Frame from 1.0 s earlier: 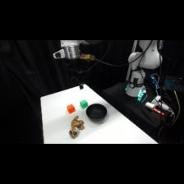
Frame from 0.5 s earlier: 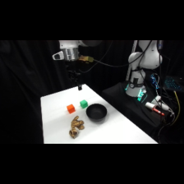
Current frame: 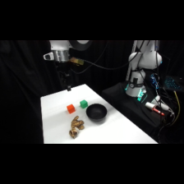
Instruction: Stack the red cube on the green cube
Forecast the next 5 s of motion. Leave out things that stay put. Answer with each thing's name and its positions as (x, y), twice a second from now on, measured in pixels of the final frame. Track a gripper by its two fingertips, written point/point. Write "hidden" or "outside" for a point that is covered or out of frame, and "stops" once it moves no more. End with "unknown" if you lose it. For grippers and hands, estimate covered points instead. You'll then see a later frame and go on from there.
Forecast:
red cube: (71, 109) (71, 109) (71, 109) (71, 109) (71, 109) (71, 109) (71, 110) (71, 109) (70, 106) (70, 103) (74, 99)
gripper: (65, 85)/(69, 90) (60, 88)/(63, 93) (60, 92)/(64, 97) (64, 98)/(68, 102) (67, 101)/(71, 105) (69, 103)/(72, 107) (70, 106)/(74, 111) (71, 109)/(73, 111) (70, 107)/(72, 110) (68, 101)/(71, 103) (73, 98)/(75, 100)

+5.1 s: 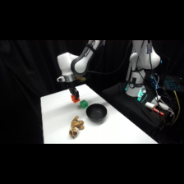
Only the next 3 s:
red cube: (75, 99) (81, 99) (85, 100) stops
gripper: (75, 97)/(77, 100) (80, 98)/(83, 100) (83, 99)/(86, 101) (84, 99)/(87, 101) (83, 97)/(87, 101) (82, 95)/(86, 99) (82, 89)/(87, 93)

